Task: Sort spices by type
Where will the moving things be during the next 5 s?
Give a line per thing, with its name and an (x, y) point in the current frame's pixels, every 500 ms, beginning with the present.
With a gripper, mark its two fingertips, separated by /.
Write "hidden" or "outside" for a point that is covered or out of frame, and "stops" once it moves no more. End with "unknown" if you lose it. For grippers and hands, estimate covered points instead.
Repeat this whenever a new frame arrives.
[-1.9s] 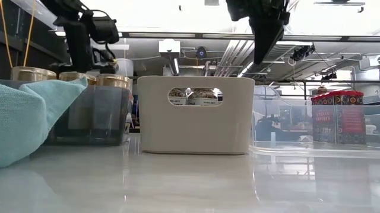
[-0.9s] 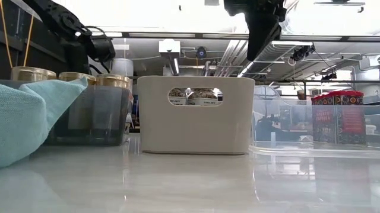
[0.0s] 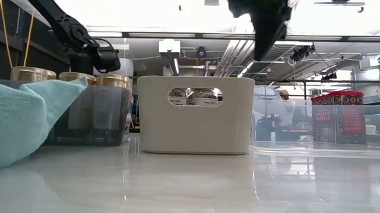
red smoked paprika tin: hidden (137, 70) (226, 6) (263, 36) (292, 63) (292, 75) (288, 86) (281, 101) (273, 117) stops
robot's left gripper: (81, 118)/(94, 118) (138, 75)/(146, 69) (219, 5)/outside (293, 26)/(304, 17) (287, 64)/(297, 60) (285, 74)/(296, 69) (286, 84)/(297, 81) (283, 89)/(299, 82) (252, 69)/(262, 62) (215, 46)/(217, 44) (158, 50)/(158, 50)
robot's right gripper: (257, 60)/(257, 60) (297, 14)/(297, 14) (303, 10)/(303, 10) (303, 13)/(303, 13) (311, 20)/(311, 20) (358, 24)/(358, 24) (326, 47)/(326, 47) (299, 58)/(299, 58) (297, 62)/(297, 62) (270, 66)/(270, 66) (267, 54)/(262, 61)

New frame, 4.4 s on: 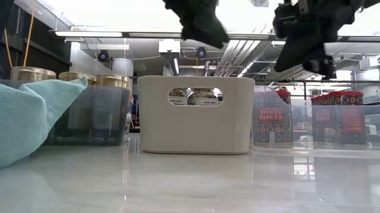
red smoked paprika tin: (273, 117) (273, 117) (273, 117) (273, 117) (278, 113) (301, 97) (303, 99) (309, 114) (310, 117) stops
robot's left gripper: (225, 46)/(230, 41) (165, 50)/(165, 50) (151, 46)/(151, 46) (150, 46)/(150, 46) (149, 49)/(149, 49) (154, 58)/(154, 58) (157, 64)/(157, 64) (158, 65)/(158, 65) (157, 60)/(157, 60) outside outside
robot's right gripper: (275, 70)/(275, 70) (268, 51)/(266, 55) (270, 89)/(255, 93) (272, 100)/(262, 102) (276, 108)/(273, 108) (297, 92)/(313, 94) (294, 94)/(318, 94) (289, 94)/(319, 94) (268, 64)/(287, 72) (267, 98)/(267, 98) (278, 106)/(278, 106)

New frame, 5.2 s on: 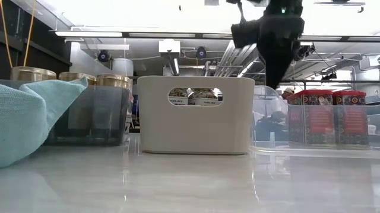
robot's left gripper: outside outside (110, 23)/(110, 23) (104, 32)/(104, 32) (103, 31)/(103, 31) (103, 32)/(103, 32) (103, 32)/(103, 32) (103, 31)/(103, 31) (96, 23)/(96, 23) stops
robot's right gripper: (269, 95)/(269, 95) (254, 62)/(254, 62) (254, 61)/(254, 61) (279, 16)/(279, 16) (298, 13)/(298, 13) (282, 42)/(282, 42) (288, 51)/(288, 51) (297, 92)/(297, 92) (300, 53)/(299, 53) stops

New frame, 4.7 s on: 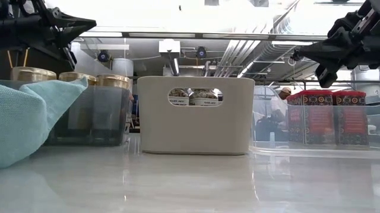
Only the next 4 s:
robot's left gripper: (96, 24)/(96, 24) (96, 24)/(96, 24) (96, 44)/(96, 44) (96, 49)/(96, 49) stops

